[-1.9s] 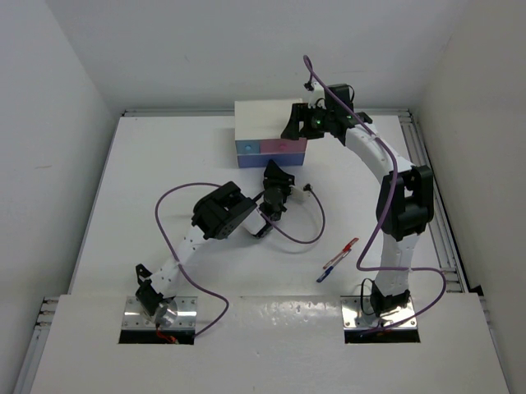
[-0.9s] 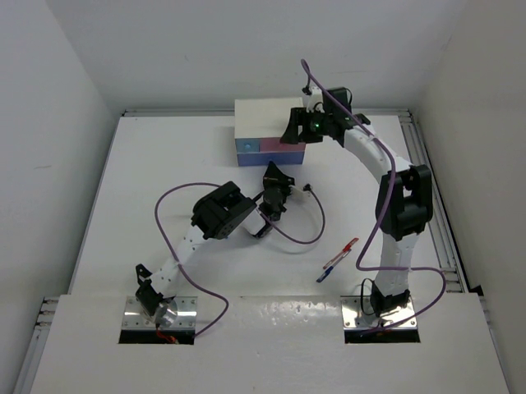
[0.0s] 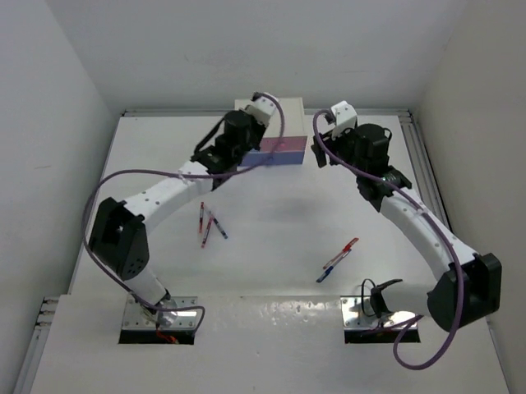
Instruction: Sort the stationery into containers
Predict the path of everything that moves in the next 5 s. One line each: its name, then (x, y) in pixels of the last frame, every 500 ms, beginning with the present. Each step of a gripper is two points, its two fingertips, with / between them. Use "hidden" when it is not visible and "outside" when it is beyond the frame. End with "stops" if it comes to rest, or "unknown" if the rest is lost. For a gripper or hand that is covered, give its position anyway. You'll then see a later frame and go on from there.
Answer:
wide blue drawer: (270, 156) (270, 156) (270, 156) (270, 156) (270, 156) (270, 156) (270, 156) (270, 156) (270, 156) (270, 159) (270, 168)
robot's left gripper: (258, 122)/(262, 125) (245, 97)/(260, 107) (255, 119)/(267, 126) (255, 116)/(269, 124) stops
robot's right gripper: (314, 144)/(334, 133) (302, 185)/(309, 174) (276, 187)/(279, 179) (277, 181)/(279, 171) (274, 176)/(274, 167) (270, 168)/(271, 160) (270, 166)/(271, 159) (270, 164)/(271, 157) (270, 161)/(270, 158) (270, 165)/(270, 162) (268, 180)/(268, 177)

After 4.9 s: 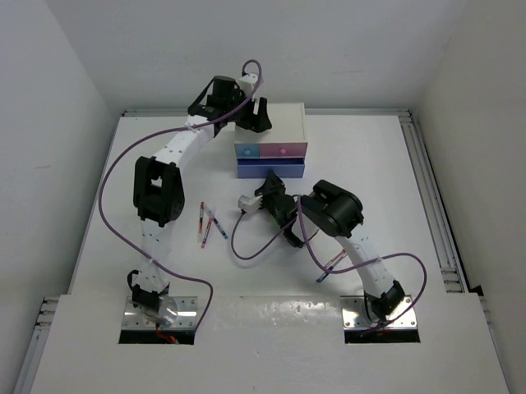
white mini drawer cabinet: (270, 137) (270, 144) (271, 148) (271, 148) (273, 147) (276, 145) (277, 144) (277, 144) (274, 140) (271, 137) (270, 137)
wide blue drawer: (270, 166) (270, 173) (270, 177) (270, 177) (272, 178) (276, 179) (277, 181) (278, 182) (275, 177) stops
robot's left gripper: (257, 119)/(272, 126) (260, 121)/(275, 128) (265, 137)/(275, 157) (272, 137)/(280, 160) (276, 134)/(284, 157) (279, 133)/(287, 156) (279, 133)/(286, 155) (279, 132)/(287, 154) (275, 126)/(284, 148) (270, 126)/(281, 146) (205, 98)/(233, 109)
robot's right gripper: (269, 176)/(269, 173) (268, 188)/(268, 185) (268, 187)/(269, 184) (268, 186)/(269, 184) (270, 186)/(271, 184) (275, 190)/(276, 188) (276, 196)/(276, 193) (277, 200)/(277, 197) (276, 204)/(277, 192) (279, 209)/(280, 197) (312, 179)/(324, 171)

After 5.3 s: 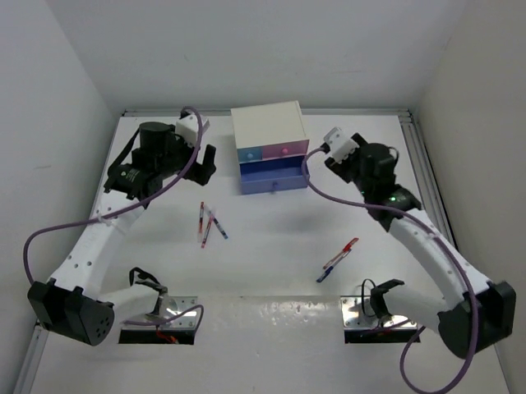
red pen: (341, 253) (341, 253) (341, 253) (340, 250) (337, 245) (326, 233) hidden hidden hidden hidden hidden
blue pen: (333, 266) (333, 266) (333, 266) (337, 268) (346, 272) stops
robot's left gripper: (191, 154)/(215, 167) (195, 169)/(215, 184) (190, 174)/(211, 187) (185, 175)/(206, 186) (180, 174)/(202, 185) (179, 173)/(201, 183) (181, 163)/(201, 175) (174, 160)/(193, 171) (171, 158)/(189, 169) (178, 160)/(193, 171) (179, 163)/(194, 174)
robot's right gripper: (341, 160)/(356, 147) (358, 228)/(370, 226) (344, 240)/(356, 246) (346, 243)/(355, 248) (345, 234)/(347, 235) (319, 210)/(320, 211) (281, 152)/(281, 150) (268, 161)/(268, 159) (277, 168)/(277, 158) (352, 247)/(348, 237) (355, 285)/(349, 274)

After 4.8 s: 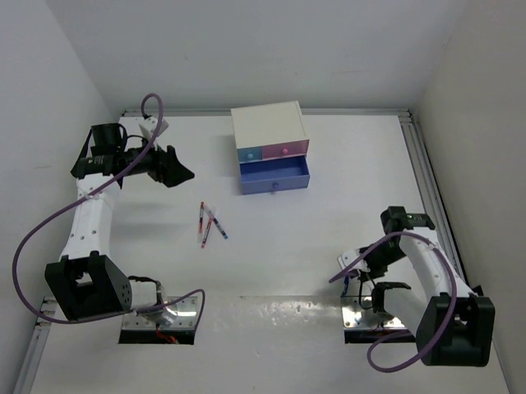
blue pen: (348, 273) (348, 273) (348, 273) (344, 268) (341, 264) (339, 262) hidden hidden (275, 176) stops
robot's left gripper: (179, 162)/(194, 174) (179, 164)/(194, 175) (179, 165)/(194, 175) (179, 164)/(194, 174) (178, 164)/(193, 174) (178, 165)/(193, 175) (177, 164)/(192, 173) (172, 170)/(189, 181) (186, 200)/(197, 207) (191, 213)/(200, 214) (193, 215)/(203, 217)
robot's right gripper: (356, 279)/(351, 269) (354, 279)/(345, 263) (348, 273)/(341, 263) (343, 267)/(339, 264) (343, 262)/(341, 260) (328, 238)/(328, 237) (285, 157)/(285, 156) (284, 171)/(282, 161) (302, 160)/(308, 150) (343, 189)/(354, 180) (347, 193)/(360, 185)

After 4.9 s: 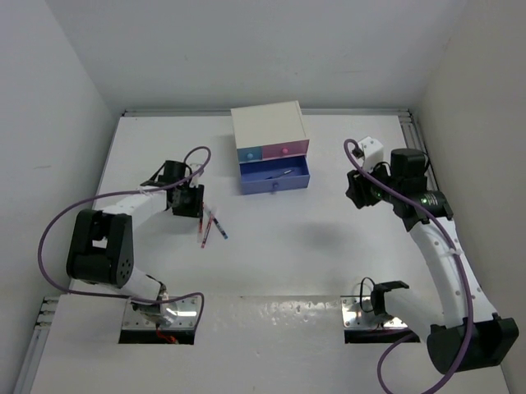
orange marker with clear cap: (201, 222) (191, 219) (183, 207) (237, 158) (264, 166) hidden hidden hidden hidden hidden hidden
robot's left gripper: (192, 215)/(202, 216) (195, 217)/(204, 218) (170, 204)/(172, 205) (243, 155)/(244, 157) (269, 162)/(269, 165) (269, 151)/(272, 167) (220, 167)/(214, 184) (198, 219)/(187, 232) (198, 234)/(188, 246) (211, 213)/(202, 225) (207, 213)/(206, 219)

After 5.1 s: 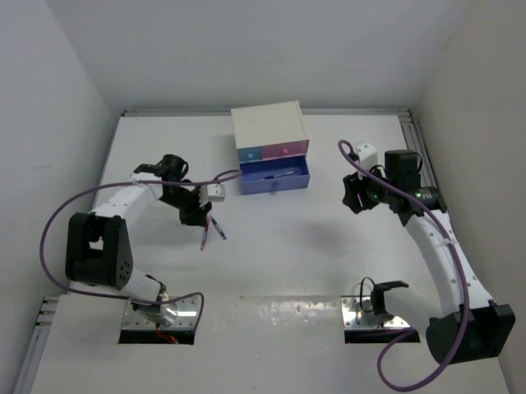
pink marker with clear cap: (205, 231) (205, 231) (205, 231) (209, 210) (216, 176) (231, 151) (242, 148) (254, 151) hidden hidden hidden
robot's left gripper: (207, 220)/(207, 225) (205, 221)/(210, 225) (204, 222)/(212, 226) (208, 223)/(211, 224) (212, 195)/(213, 196) (236, 136)/(237, 137) (242, 136)/(243, 137) (207, 113)/(224, 116) (184, 148)/(206, 156) (182, 162)/(203, 173) (194, 190)/(194, 206)
robot's right gripper: (344, 200)/(357, 191) (344, 202)/(357, 193) (344, 202)/(357, 194) (344, 203)/(357, 194) (326, 191)/(338, 184) (251, 153)/(260, 147) (235, 158)/(240, 153) (258, 163)/(259, 161) (280, 167)/(279, 165) (277, 165)/(274, 157) (283, 161)/(284, 148)

